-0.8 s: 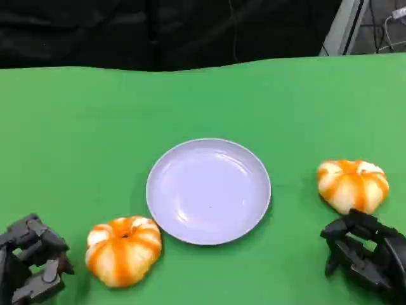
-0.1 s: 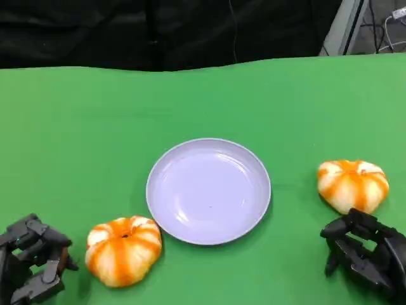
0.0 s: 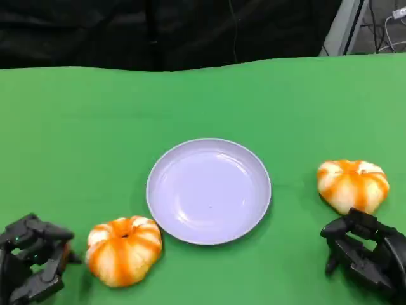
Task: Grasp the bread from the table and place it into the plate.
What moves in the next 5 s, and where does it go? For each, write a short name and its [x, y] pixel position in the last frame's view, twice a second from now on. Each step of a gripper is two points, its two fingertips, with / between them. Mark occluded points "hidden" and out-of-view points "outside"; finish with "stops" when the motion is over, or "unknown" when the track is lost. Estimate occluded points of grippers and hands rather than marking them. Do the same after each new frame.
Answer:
orange-striped bread bun: [124, 251] [124, 251] [127, 248] [130, 246] [129, 244] [125, 240] [123, 220] [141, 188] [178, 184] [199, 192] [201, 196]
left gripper: [62, 250]/[73, 236] [99, 258]/[90, 198] [122, 275]/[122, 210] [140, 285]/[150, 221] [138, 275]/[153, 230] [139, 271]/[146, 239] [140, 256]/[142, 231] [157, 228]/[158, 206] [190, 223]/[193, 201] [208, 225]/[212, 203] [211, 223]/[217, 202]
right gripper: [336, 243]/[322, 234] [336, 242]/[322, 234] [335, 241]/[321, 233] [334, 240]/[320, 232] [334, 240]/[319, 232] [334, 241]/[319, 234] [333, 241]/[318, 234] [332, 241]/[317, 234] [331, 241]/[315, 235] [328, 242]/[312, 235] [326, 242]/[310, 235]

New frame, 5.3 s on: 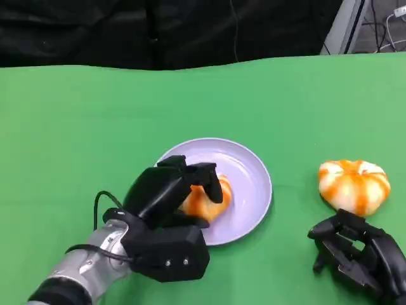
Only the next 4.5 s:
left gripper: [209, 224]/[219, 202] [212, 227]/[235, 182] [216, 209]/[226, 156] [159, 192]/[182, 99] [73, 224]/[86, 130] [25, 277]/[32, 189] [34, 297]/[34, 210] [36, 284]/[48, 232] [39, 270]/[65, 261] [39, 270]/[64, 261]

